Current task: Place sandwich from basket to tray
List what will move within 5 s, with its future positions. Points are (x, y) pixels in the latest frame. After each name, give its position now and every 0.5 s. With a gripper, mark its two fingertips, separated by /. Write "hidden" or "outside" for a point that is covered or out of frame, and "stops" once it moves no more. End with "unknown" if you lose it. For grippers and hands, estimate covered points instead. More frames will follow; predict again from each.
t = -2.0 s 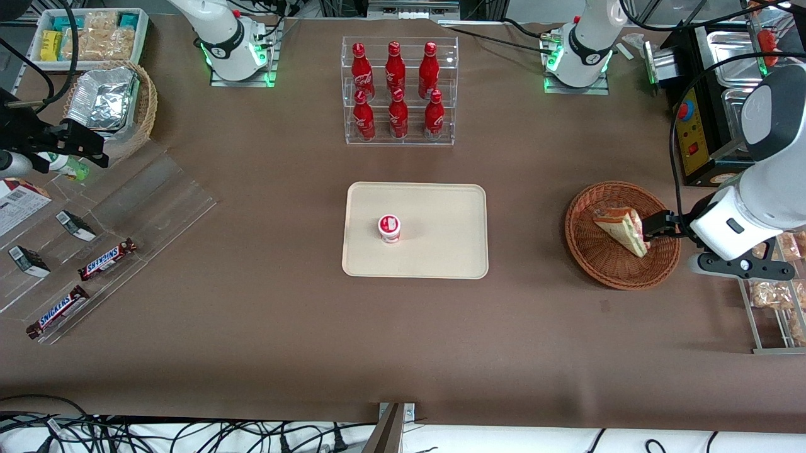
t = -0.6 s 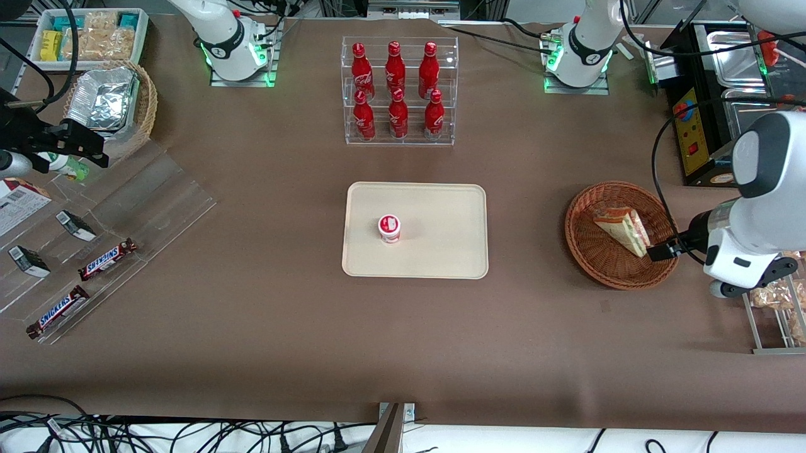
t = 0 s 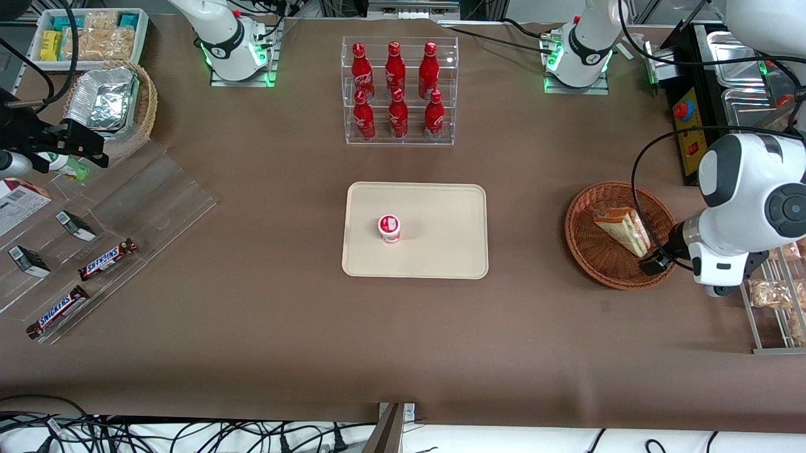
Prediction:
wrapped triangular sandwich: (623, 230) (623, 230) (623, 230) (623, 230) (623, 230) (623, 230) (623, 230) (626, 231) (597, 231) (535, 227) (480, 222)
gripper: (643, 264)/(671, 238) (633, 254)/(656, 228) (626, 244)/(648, 218) (621, 239)/(642, 213) (616, 237)/(636, 211) (618, 232)/(631, 215) (619, 230)/(629, 218) (625, 226)/(637, 215) (596, 223)/(612, 215) (526, 210)/(544, 206) (471, 204)/(488, 203)

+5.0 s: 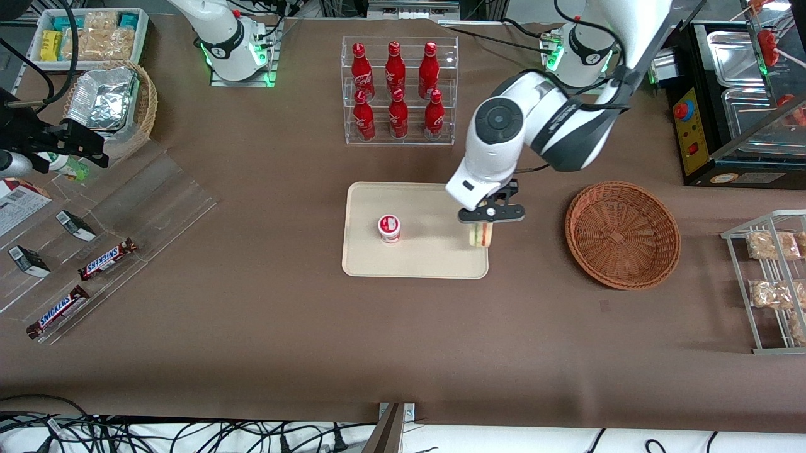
wrapped triangular sandwich: (480, 221) (460, 227) stops
gripper: (472, 204)/(489, 203) (451, 213)/(467, 212) (449, 217)/(464, 216) (446, 215)/(461, 214) (439, 215)/(467, 212) (443, 228)/(478, 222) (477, 231)/(518, 221) (545, 245)/(589, 237) (589, 249)/(635, 245) (629, 249)/(676, 250) (635, 252)/(680, 255)

